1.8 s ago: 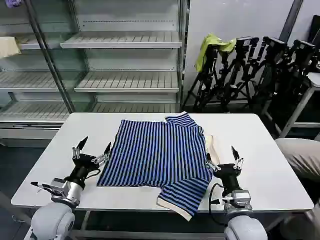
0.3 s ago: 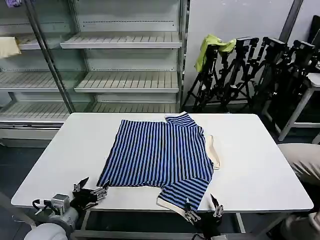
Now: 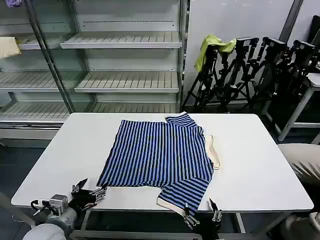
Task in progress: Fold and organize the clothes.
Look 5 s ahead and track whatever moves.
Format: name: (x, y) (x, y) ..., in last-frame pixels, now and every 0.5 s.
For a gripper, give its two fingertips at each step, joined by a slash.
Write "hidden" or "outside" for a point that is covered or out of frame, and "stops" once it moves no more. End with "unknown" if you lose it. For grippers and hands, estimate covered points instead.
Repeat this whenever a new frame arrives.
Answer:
blue striped T-shirt: (162, 159) (162, 159) (162, 158) (162, 158) (162, 155) (162, 151) (163, 148) (164, 144) stops
robot's left gripper: (89, 179)/(107, 181) (98, 182)/(98, 182) (100, 181)/(101, 181) (103, 173)/(103, 173) (104, 163)/(104, 163) (105, 156)/(106, 156) (106, 151)/(106, 151) (109, 147)/(109, 147) (114, 143)/(114, 144) (113, 141)/(113, 142) (105, 140)/(119, 144)
robot's right gripper: (185, 203)/(205, 199) (194, 203)/(194, 203) (191, 202)/(191, 202) (191, 187)/(191, 187) (193, 166)/(193, 166) (195, 152)/(195, 152) (197, 149)/(197, 149) (199, 151)/(199, 151) (201, 152)/(201, 152) (199, 151)/(199, 151) (193, 153)/(209, 149)

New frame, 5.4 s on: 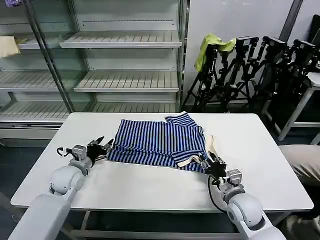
blue striped T-shirt: (164, 143) (164, 143) (164, 143) (164, 143) (164, 143) (164, 144) (164, 153) (163, 160) (161, 166) (160, 169) (160, 169)
robot's left gripper: (99, 136)/(115, 139) (100, 149)/(116, 153) (100, 154)/(116, 156) (107, 157)/(108, 157) (110, 159)/(110, 160) (111, 161)/(111, 161) (110, 172)/(110, 172) (101, 186)/(101, 186) (89, 186)/(107, 189) (83, 170)/(102, 173) (87, 149)/(105, 152)
robot's right gripper: (195, 152)/(212, 148) (196, 160)/(214, 156) (198, 163)/(216, 161) (204, 166)/(204, 166) (202, 168)/(202, 168) (203, 171)/(203, 171) (206, 182)/(206, 182) (208, 192)/(208, 192) (199, 198)/(217, 191) (204, 189)/(223, 183) (207, 157)/(226, 152)

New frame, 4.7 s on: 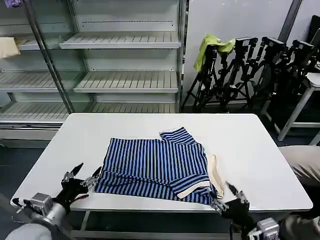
robot's left gripper: (83, 161)/(102, 164) (88, 141)/(105, 144) (93, 134)/(109, 136) (100, 137)/(114, 139) (101, 137)/(115, 138) (100, 136)/(114, 138) (99, 137)/(113, 139) (108, 139)/(109, 139) (109, 140)/(109, 140) (107, 138)/(108, 138) (101, 136)/(114, 138)
robot's right gripper: (207, 177)/(226, 170) (202, 146)/(220, 142) (187, 127)/(203, 124) (179, 123)/(193, 120) (176, 126)/(190, 124) (177, 126)/(191, 125) (176, 128)/(189, 126) (181, 128)/(181, 128) (180, 127)/(180, 127) stops

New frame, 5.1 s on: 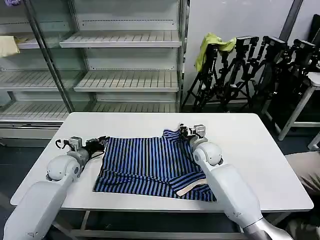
blue striped T-shirt: (159, 167) (159, 167) (158, 167) (158, 167) (158, 168) (158, 171) (158, 174) stops
robot's left gripper: (101, 136)/(114, 138) (110, 138)/(110, 138) (110, 139)/(110, 139) (109, 136)/(109, 136) (108, 140)/(109, 140) (107, 146)/(107, 146) (109, 151)/(109, 151) (110, 153)/(110, 153) (109, 154)/(109, 154) (108, 156)/(108, 156) (107, 160)/(107, 160)
robot's right gripper: (180, 125)/(180, 125) (181, 126)/(181, 126) (181, 125)/(181, 125) (183, 126)/(183, 126) (184, 130)/(184, 130) (188, 138)/(188, 138) (187, 144)/(187, 144) (190, 149)/(190, 149) (192, 151)/(192, 151) (194, 152)/(194, 152) (194, 153)/(194, 153)

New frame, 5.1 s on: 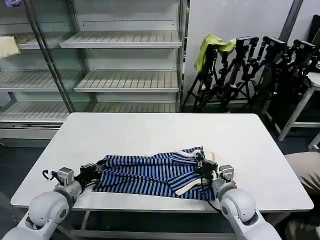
blue striped T-shirt: (159, 175) (159, 175) (159, 175) (159, 175) (159, 175) (159, 175) (159, 175) (160, 175) (160, 175) (147, 173) (126, 171)
robot's left gripper: (106, 159)/(106, 159) (106, 161)/(106, 161) (97, 159)/(113, 163) (92, 159)/(110, 161) (92, 164)/(109, 163) (95, 166)/(112, 164) (97, 167)/(113, 165) (109, 168)/(109, 168) (110, 169)/(111, 169) (94, 161)/(94, 161) (73, 157)/(73, 157)
robot's right gripper: (194, 153)/(194, 153) (194, 154)/(194, 154) (188, 158)/(204, 154) (189, 155)/(206, 150) (194, 156)/(211, 151) (195, 155)/(213, 149) (195, 156)/(212, 150) (195, 155)/(212, 149) (194, 154)/(211, 148) (194, 150)/(211, 145) (195, 147)/(212, 141)

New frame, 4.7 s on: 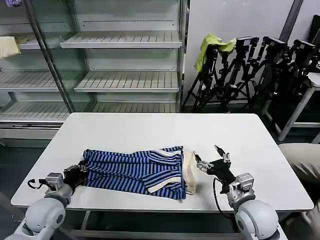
blue striped T-shirt: (139, 172) (119, 170) (117, 169) (126, 169) (134, 169) stops
robot's left gripper: (86, 159)/(86, 159) (66, 157)/(66, 157) (70, 150)/(70, 150) (99, 150)/(100, 150) (123, 154)/(123, 154) (138, 152)/(138, 152) (148, 149)/(148, 149) (152, 151)/(152, 151) (143, 146)/(159, 152) (124, 129)/(142, 135) (105, 149)/(122, 151)
robot's right gripper: (194, 148)/(211, 142) (194, 146)/(211, 140) (198, 144)/(216, 137) (199, 145)/(217, 138) (199, 148)/(217, 141) (201, 148)/(219, 141) (203, 148)/(221, 141) (204, 147)/(222, 141) (204, 147)/(222, 140) (203, 145)/(222, 138) (211, 144)/(230, 137)

